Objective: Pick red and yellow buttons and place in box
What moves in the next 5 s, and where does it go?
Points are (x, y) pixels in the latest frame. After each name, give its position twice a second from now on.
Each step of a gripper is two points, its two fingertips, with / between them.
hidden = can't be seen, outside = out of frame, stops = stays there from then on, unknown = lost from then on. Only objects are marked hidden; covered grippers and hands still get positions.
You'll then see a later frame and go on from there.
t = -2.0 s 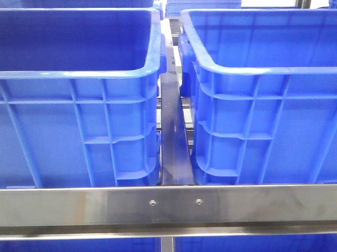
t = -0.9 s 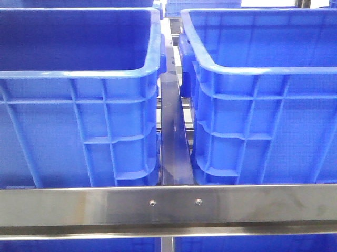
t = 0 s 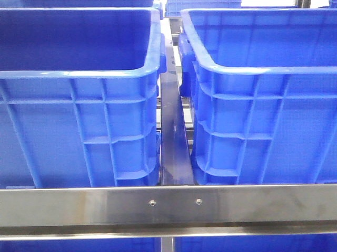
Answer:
yellow push button: hidden hidden hidden hidden hidden hidden (65, 23) (139, 11) (171, 7) (175, 6) (175, 6)
left gripper: outside outside (7, 84)/(0, 85) (14, 100)/(0, 100) (9, 105)/(0, 105) (10, 91)/(10, 93) (54, 35)/(62, 42) (134, 10)/(142, 18) (165, 6)/(173, 13) (168, 5)/(176, 13) (168, 5)/(176, 13)

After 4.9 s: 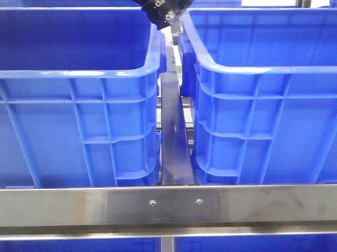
yellow push button: (175, 6) (175, 6) (175, 6) (175, 6) (175, 6) (175, 6) (175, 6) (176, 4) (175, 3) (221, 3) (276, 16)
left gripper: (168, 5)/(176, 13) (168, 5)/(176, 13) (168, 5)/(176, 13) (168, 5)/(176, 13) (168, 5)/(176, 13) (168, 5)/(176, 13) (168, 5)/(176, 12) (168, 3)/(176, 11) (168, 1)/(165, 14) (166, 0)/(161, 14) (166, 0)/(161, 16)
right gripper: outside outside outside outside outside outside (208, 0)/(212, 9) (192, 0)/(199, 0) (190, 0)/(198, 0) (234, 0)/(245, 0) (274, 4)/(294, 5)

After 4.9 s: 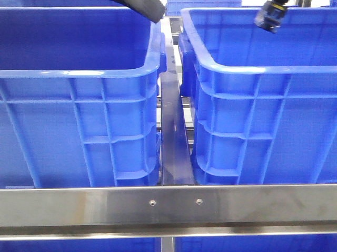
yellow push button: (274, 11) (282, 40) (278, 55) (273, 71) (270, 81) stops
left gripper: (166, 0)/(161, 16) (166, 0)/(161, 17) (166, 0)/(161, 17) (166, 0)/(161, 17) (166, 0)/(161, 17) (166, 0)/(161, 17) (166, 0)/(161, 17) (166, 0)/(160, 17) (142, 0)/(137, 19) (102, 23)/(68, 33) (73, 52)/(16, 54)
right gripper: (274, 0)/(293, 0) (273, 19)/(299, 23) (267, 35)/(292, 38) (261, 51)/(285, 53) (253, 62)/(284, 64) (263, 46)/(293, 49) (322, 6)/(336, 9) outside outside outside outside

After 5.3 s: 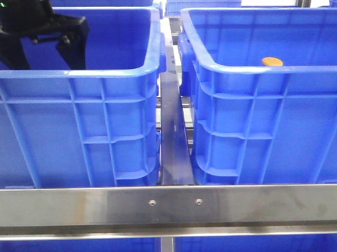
red push button: hidden hidden hidden hidden (98, 9) (118, 8) (149, 5) (181, 2) stops
left gripper: (81, 84)/(24, 87) (84, 105)/(22, 107) (65, 104)/(42, 105) (76, 65)/(64, 69) (86, 25)/(86, 33) (110, 8)/(114, 16) (141, 4)/(146, 13) (173, 1)/(177, 9) stops
right gripper: outside outside outside outside outside outside outside outside outside (246, 0)/(247, 0) (232, 0)/(234, 0)

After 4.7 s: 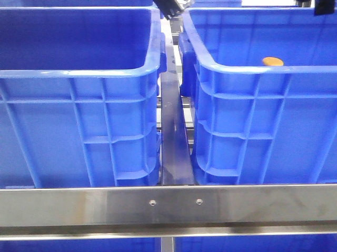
red push button: (181, 2) (181, 2) (181, 2) (181, 2) (181, 2) (203, 2) (265, 9) (315, 30) (316, 55) (312, 72) (312, 77)
left gripper: (173, 1)/(177, 9) (173, 1)/(177, 9) (173, 1)/(177, 9) (173, 1)/(177, 9) (173, 1)/(174, 9) (165, 0)/(159, 8) (161, 0)/(153, 7) stops
right gripper: (246, 0)/(247, 0) (222, 0)/(224, 0) (220, 0)/(222, 0) (209, 0)/(214, 0) (200, 0)/(207, 0) (221, 0)/(229, 0) (273, 0)/(287, 0) (308, 12)/(330, 13) (306, 40)/(329, 40) (300, 58)/(324, 57) (299, 58)/(327, 57)

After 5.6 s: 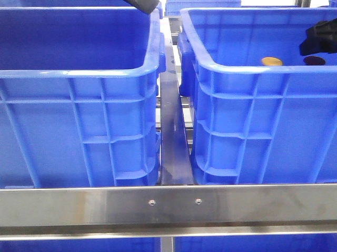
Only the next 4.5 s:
left gripper: (161, 0)/(154, 8) (163, 0)/(156, 6) (167, 0)/(161, 1) outside outside outside outside outside outside outside

